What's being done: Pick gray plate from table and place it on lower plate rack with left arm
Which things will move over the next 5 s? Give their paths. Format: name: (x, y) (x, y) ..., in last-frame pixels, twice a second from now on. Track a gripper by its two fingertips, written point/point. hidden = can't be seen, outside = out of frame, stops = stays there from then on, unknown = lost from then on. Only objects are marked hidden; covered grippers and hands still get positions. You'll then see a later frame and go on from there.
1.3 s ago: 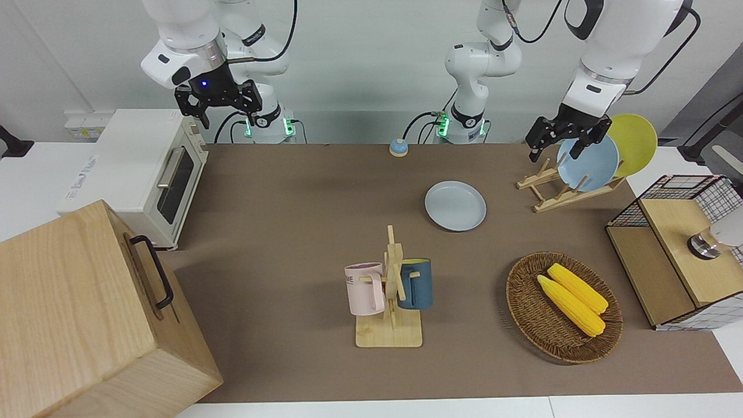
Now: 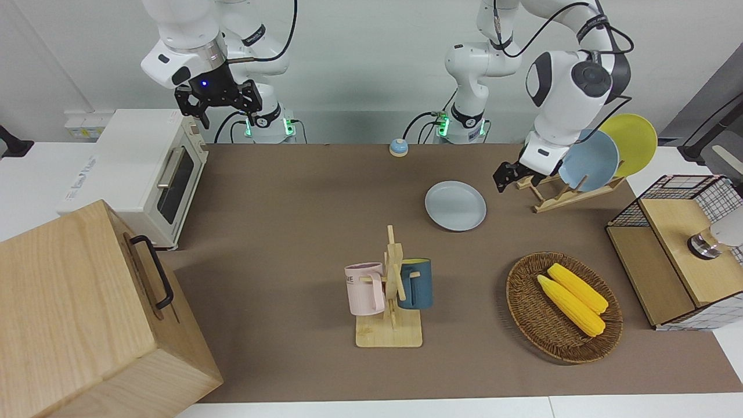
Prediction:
gray plate: (455, 206) (455, 206) (455, 206) (455, 206) (455, 206) (466, 204) (507, 199) (520, 193) (549, 175) (562, 173) (553, 178)
right gripper: (500, 193)/(534, 186) (483, 201)/(498, 193) (473, 205)/(478, 196) (473, 205)/(476, 199) (475, 204)/(476, 199) (486, 199)/(487, 195) (526, 183)/(527, 179) (533, 177)/(534, 173) (543, 161)/(545, 158) (544, 161)/(546, 159) (533, 170)/(536, 166)

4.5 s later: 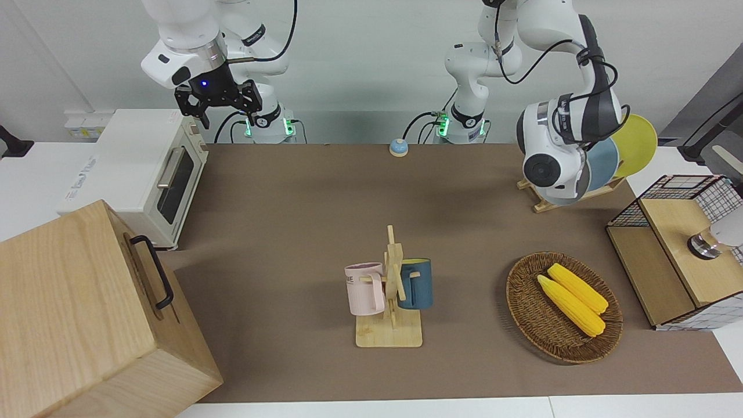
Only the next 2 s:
right gripper: (542, 164)/(544, 161) (533, 170)/(537, 166) (528, 171)/(539, 166) (513, 192)/(543, 182) (504, 186)/(542, 180)

